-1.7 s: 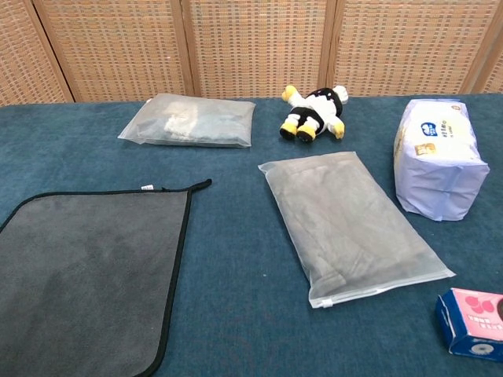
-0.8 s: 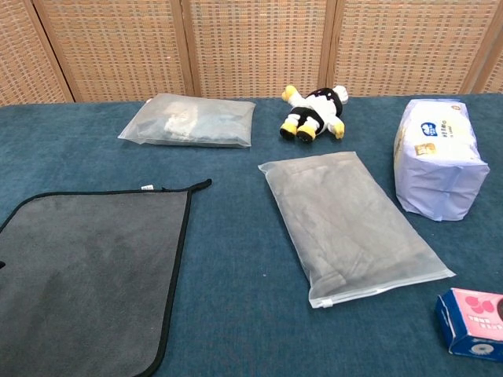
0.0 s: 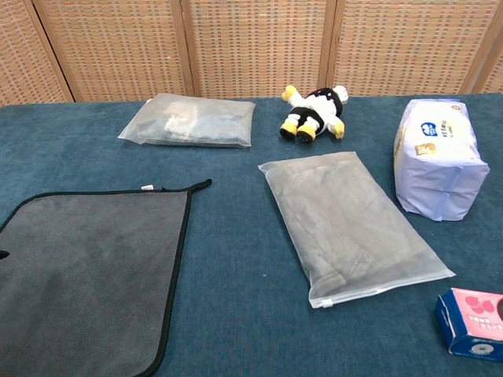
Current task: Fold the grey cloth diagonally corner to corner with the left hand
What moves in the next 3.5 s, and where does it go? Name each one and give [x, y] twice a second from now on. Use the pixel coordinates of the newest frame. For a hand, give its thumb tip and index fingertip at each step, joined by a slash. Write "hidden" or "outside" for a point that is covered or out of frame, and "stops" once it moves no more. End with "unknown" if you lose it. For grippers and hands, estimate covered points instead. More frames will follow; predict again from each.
grey cloth with green underside: [72, 279] [72, 279] [82, 274] [94, 266] [108, 250] [118, 239] [121, 241] [121, 243]
left robot hand: outside outside outside [35, 226]/[40, 213] [86, 194]/[90, 180] [125, 180]/[130, 168] [132, 178]/[153, 151] [121, 173]/[163, 121]

